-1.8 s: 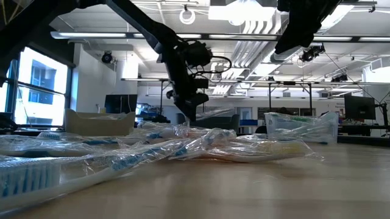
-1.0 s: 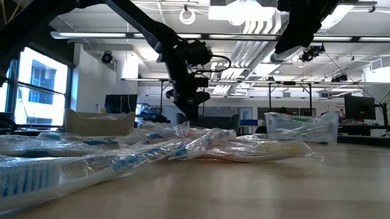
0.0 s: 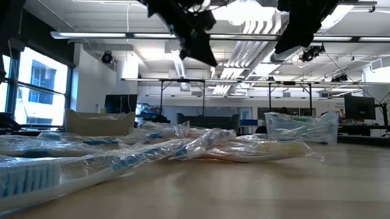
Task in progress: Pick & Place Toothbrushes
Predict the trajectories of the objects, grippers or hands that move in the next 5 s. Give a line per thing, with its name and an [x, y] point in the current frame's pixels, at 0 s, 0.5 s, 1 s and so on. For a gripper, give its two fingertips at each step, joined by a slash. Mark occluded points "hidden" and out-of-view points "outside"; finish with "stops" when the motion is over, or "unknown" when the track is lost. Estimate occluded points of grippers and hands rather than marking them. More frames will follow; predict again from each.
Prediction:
robot's left gripper: [215, 65]/[215, 65] [203, 53]/[203, 53] [182, 44]/[182, 44] [160, 33]/[160, 33] [146, 26]/[146, 26] [135, 18]/[135, 18] [132, 16]/[132, 16] [132, 17]/[132, 17] [132, 18]/[132, 18] [132, 18]/[132, 18] [130, 22]/[130, 22]
robot's right gripper: [276, 50]/[276, 53] [276, 50]/[276, 53] [276, 50]/[276, 53] [273, 47]/[273, 50] [273, 47]/[273, 50] [257, 32]/[256, 37] [235, 29]/[237, 34] [238, 31]/[239, 33] [229, 53]/[229, 53] [233, 100]/[233, 100] [249, 115]/[253, 116]

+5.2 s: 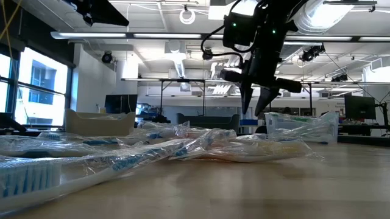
wrapped green and white toothbrush: hidden hidden hidden hidden hidden [265, 135] [277, 116] [293, 88] [303, 74] [297, 77] [303, 96]
robot's right gripper: [245, 113]/[256, 115] [247, 127]/[259, 128] [247, 138]/[259, 139] [249, 147]/[260, 147] [255, 150]/[260, 149] [267, 144]/[268, 144] [269, 116]/[270, 116] [291, 88]/[292, 88] [299, 75]/[300, 74] [290, 77]/[290, 77] [298, 99]/[298, 98]

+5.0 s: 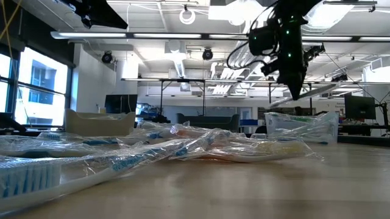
wrapped green and white toothbrush: [303, 96] [305, 101] [302, 110] [303, 114] [304, 116] [304, 116] [304, 117] [304, 117] [305, 117] [307, 112] [308, 106]
robot's right gripper: [298, 99]/[298, 98] [305, 102]/[305, 102] [300, 104]/[301, 103] [292, 106]/[294, 102] [281, 107]/[284, 105] [285, 116]/[288, 114] [287, 117]/[291, 112] [286, 118]/[289, 115] [286, 116]/[286, 116] [289, 102]/[289, 102] [303, 81]/[303, 81]

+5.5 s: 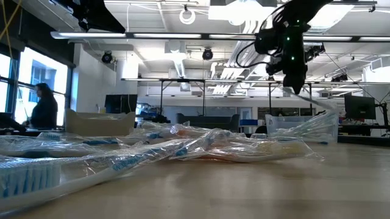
wrapped green and white toothbrush: [310, 100] [307, 110] [306, 119] [307, 123] stops
robot's right gripper: [299, 93]/[299, 93] [297, 110]/[297, 110] [297, 114]/[297, 112] [293, 106]/[293, 103] [281, 101]/[282, 100] [250, 91]/[252, 93] [222, 75]/[226, 79] [219, 71]/[221, 73] [225, 86]/[225, 86] [228, 116]/[228, 116] [226, 122]/[235, 124]

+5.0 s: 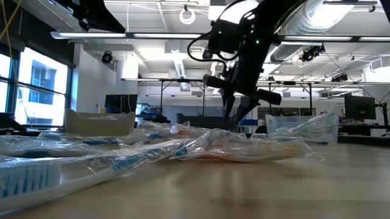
wrapped white toothbrush: [236, 141] [236, 141] [236, 141] [239, 139] [240, 133] [240, 125] [247, 97] [250, 69] [240, 58] [223, 55] [216, 48]
robot's left gripper: [125, 31]/[125, 31] [125, 31]/[125, 31] [125, 31]/[125, 31] [125, 31]/[125, 31] [125, 31]/[125, 31] [125, 31]/[125, 31] [126, 30]/[126, 30] [132, 19]/[132, 19] [135, 16]/[135, 16] [135, 26]/[135, 26] [147, 38]/[147, 38]
robot's right gripper: [226, 122]/[235, 124] [230, 147]/[238, 147] [235, 147]/[239, 147] [241, 149]/[243, 149] [243, 136]/[243, 136] [243, 132]/[244, 132] [247, 97]/[248, 97] [254, 64]/[254, 64] [237, 54]/[237, 54] [222, 58]/[222, 58] [216, 48]/[216, 49]

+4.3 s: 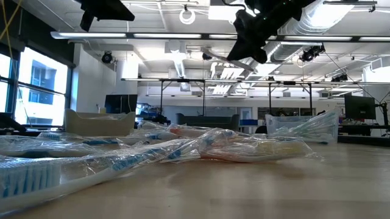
wrapped white toothbrush: [228, 60] [215, 47] [217, 48] [216, 47] [214, 46] [212, 42] [209, 39] stops
robot's left gripper: [135, 19]/[135, 19] [138, 36]/[138, 36] [164, 43]/[164, 43] [174, 42]/[174, 42] [173, 41]/[173, 41] [180, 40]/[182, 34] [196, 32]/[197, 27] [205, 32]/[206, 28] [206, 31]/[206, 29] [206, 31]/[206, 30] [206, 34]/[206, 33]
robot's right gripper: [228, 60]/[228, 60] [215, 48]/[215, 48] [218, 50]/[218, 51] [216, 47]/[216, 48] [214, 46]/[215, 47] [212, 42]/[212, 42] [209, 40]/[210, 41] [209, 40]/[210, 41] [210, 41]/[210, 41] [210, 42]/[211, 43] [213, 45]/[217, 49]

